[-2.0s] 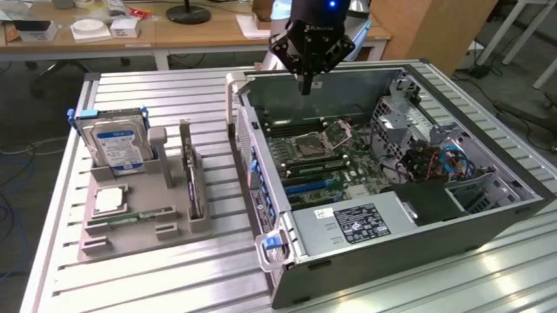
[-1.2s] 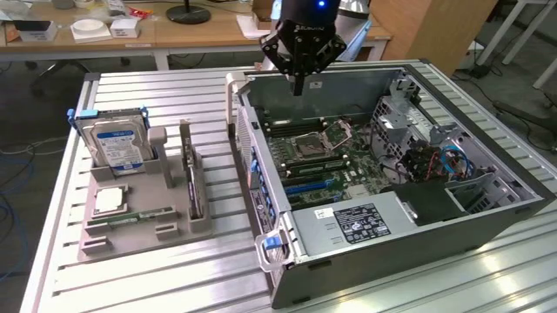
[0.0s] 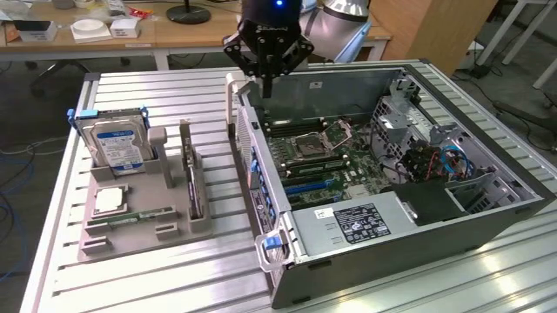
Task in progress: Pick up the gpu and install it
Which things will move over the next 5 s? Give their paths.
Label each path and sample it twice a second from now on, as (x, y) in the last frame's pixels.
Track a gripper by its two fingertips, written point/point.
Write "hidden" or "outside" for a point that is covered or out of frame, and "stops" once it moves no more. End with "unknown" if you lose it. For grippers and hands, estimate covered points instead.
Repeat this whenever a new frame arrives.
gripper: (264, 95)/(263, 95) (250, 96)/(250, 96) (235, 98)/(235, 98) (220, 99)/(220, 99) (205, 100)/(205, 100) (190, 102)/(190, 102) (177, 103)/(177, 103) (177, 103)/(177, 103) (178, 103)/(175, 103) (185, 102)/(169, 103) (190, 102)/(162, 103)

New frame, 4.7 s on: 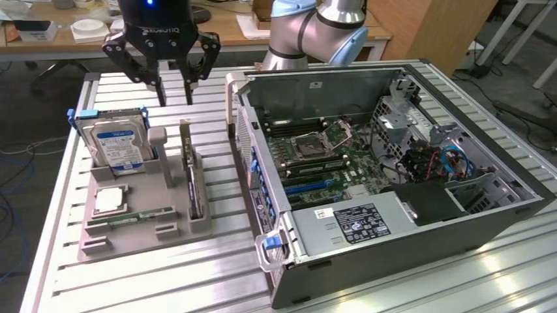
gripper: (188, 102)/(166, 103) (192, 102)/(159, 104) (192, 105)/(157, 108) (192, 110)/(158, 114) (193, 116)/(159, 120) (194, 121)/(160, 126) (194, 125)/(161, 131) (195, 130)/(163, 135) (196, 135)/(164, 141) (196, 140)/(165, 145) (197, 144)/(166, 150)

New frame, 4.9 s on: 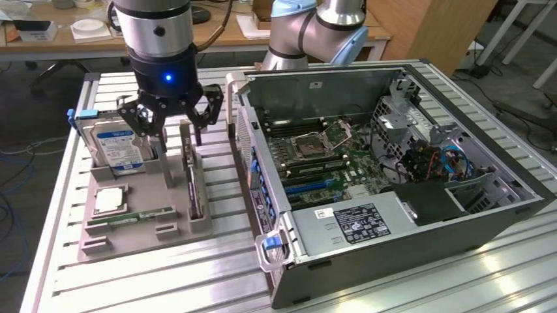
gripper: (197, 143)/(166, 149) (197, 148)/(166, 153) (198, 153)/(168, 159) (199, 157)/(169, 163) (203, 160)/(173, 166) (204, 164)/(175, 170) (205, 168)/(176, 174) (206, 172)/(177, 177) (206, 175)/(178, 180) (206, 178)/(178, 183) (206, 181)/(178, 186)

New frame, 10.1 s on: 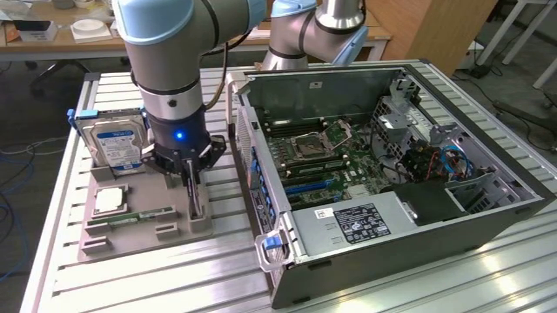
graphics card: (192, 181) (190, 176) (189, 172) (188, 168) (187, 163) (185, 158) (185, 156) (184, 153) (184, 151) stops
gripper: (196, 180)/(186, 182) (195, 176)/(185, 177) (194, 172)/(184, 173) (193, 168)/(183, 169) (193, 163)/(182, 164) (192, 159)/(182, 160) (192, 156)/(181, 157) (191, 153)/(180, 155) (191, 151)/(180, 152) stops

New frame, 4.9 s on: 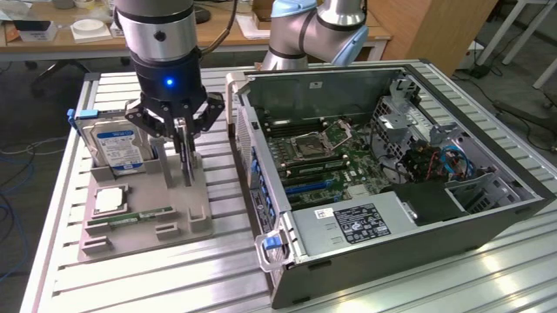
graphics card: (184, 148) (183, 142) (182, 136) (181, 129) (180, 122) (179, 115) (178, 113) (177, 111) (177, 108) (180, 106) (187, 104)
gripper: (190, 148)/(179, 149) (190, 143)/(179, 145) (189, 137)/(177, 139) (188, 130)/(176, 131) (186, 122)/(174, 123) (185, 116)/(173, 118) (185, 115)/(173, 116) (185, 114)/(173, 115) (184, 110)/(172, 111) (184, 109)/(172, 110) (192, 108)/(180, 109)

